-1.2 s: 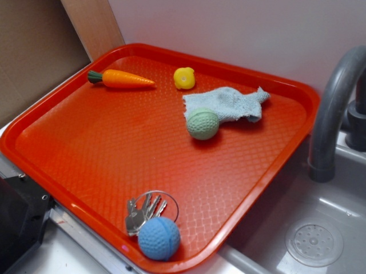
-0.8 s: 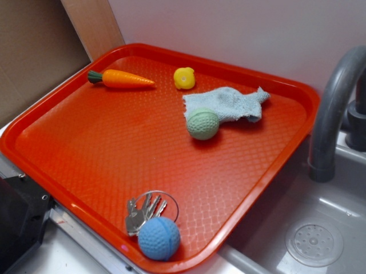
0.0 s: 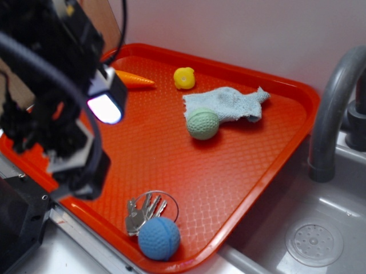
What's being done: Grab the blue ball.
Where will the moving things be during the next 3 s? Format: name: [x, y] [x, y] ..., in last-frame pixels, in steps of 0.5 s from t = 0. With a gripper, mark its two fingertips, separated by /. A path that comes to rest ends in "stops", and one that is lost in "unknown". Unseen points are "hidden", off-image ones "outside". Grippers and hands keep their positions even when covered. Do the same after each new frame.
blue ball: [159, 239] [159, 239] [159, 239] [160, 239] [160, 240] [155, 238] [132, 200]
keys on a ring: [149, 213] [149, 213] [149, 213] [149, 213] hidden hidden [137, 212]
robot's right gripper: [123, 114]/[107, 166] [132, 126]/[108, 184] [169, 174]/[140, 234] [188, 221]/outside [185, 236]/outside [177, 236]/[154, 272] [159, 201]/[144, 231]

